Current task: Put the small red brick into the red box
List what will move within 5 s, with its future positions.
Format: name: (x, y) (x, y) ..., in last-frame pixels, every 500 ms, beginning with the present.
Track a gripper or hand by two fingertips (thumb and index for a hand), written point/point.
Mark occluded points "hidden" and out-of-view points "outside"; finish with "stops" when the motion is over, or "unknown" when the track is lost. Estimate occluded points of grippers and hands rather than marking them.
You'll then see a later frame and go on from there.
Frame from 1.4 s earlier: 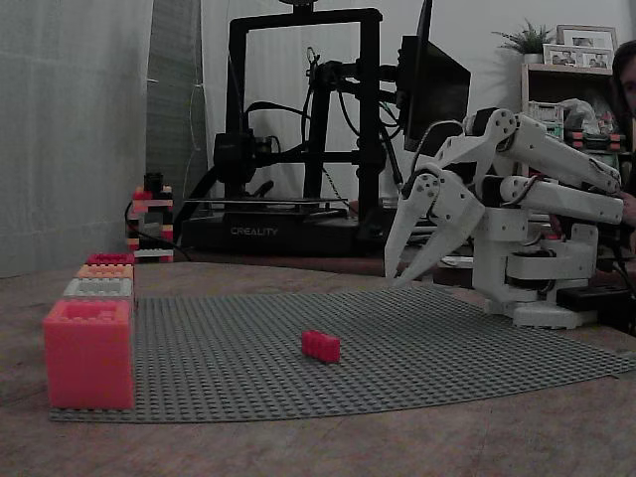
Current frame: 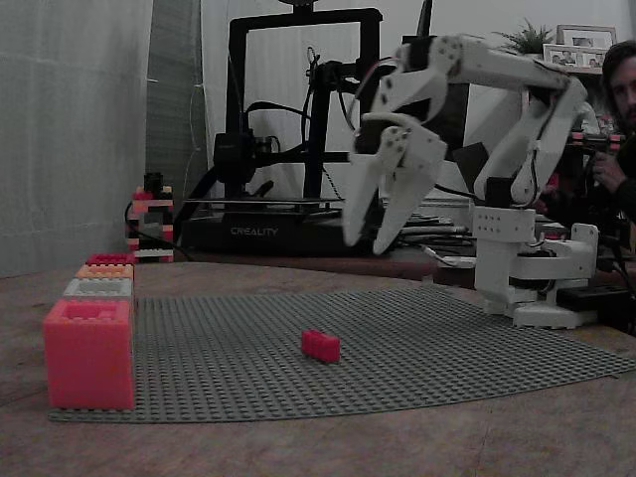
small red brick: (321, 347) (321, 347) (321, 347) (285, 321) (201, 257) (150, 215) (135, 227) hidden hidden hidden hidden
human hand on the right: (596, 155)/(593, 163) (591, 151)/(586, 155) (588, 149)/(582, 152) (588, 150)/(582, 153) (586, 150)/(580, 154) (576, 148)/(568, 153) (571, 150)/(564, 155) (578, 148)/(570, 153) (585, 146)/(576, 151) (590, 145)/(581, 150) outside
human hand on the left: (548, 188)/(536, 204) outside outside outside outside outside outside outside outside (533, 172)/(527, 177) (584, 181)/(581, 189)
gripper: (371, 256)/(354, 249) (348, 325)/(324, 324) (334, 342)/(312, 339) (320, 355)/(314, 353) (196, 264)/(190, 259) (148, 223)/(146, 218) (130, 234)/(127, 229) (111, 238)/(109, 233) (110, 240)/(103, 227) (180, 217)/(179, 217) (347, 277)/(347, 277)

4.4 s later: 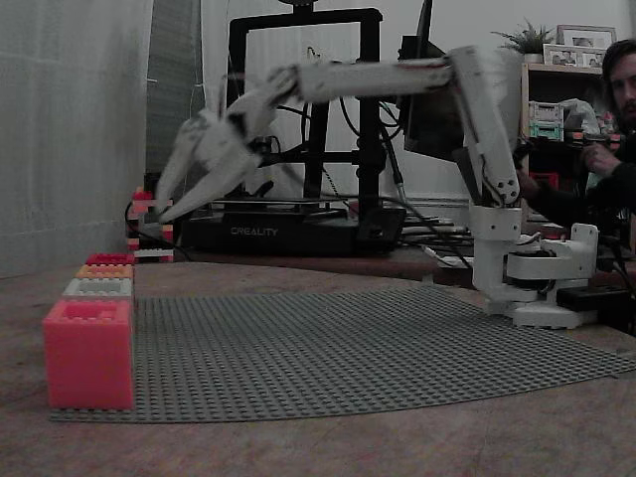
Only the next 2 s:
human hand on the left: (523, 170)/(516, 175) (574, 179)/(570, 187) (616, 187)/(614, 198) (621, 192)/(618, 203) outside
gripper: (153, 223)/(153, 223) (324, 267)/(324, 267) (393, 291)/(393, 291) (393, 285)/(393, 284) (393, 284)/(393, 284)

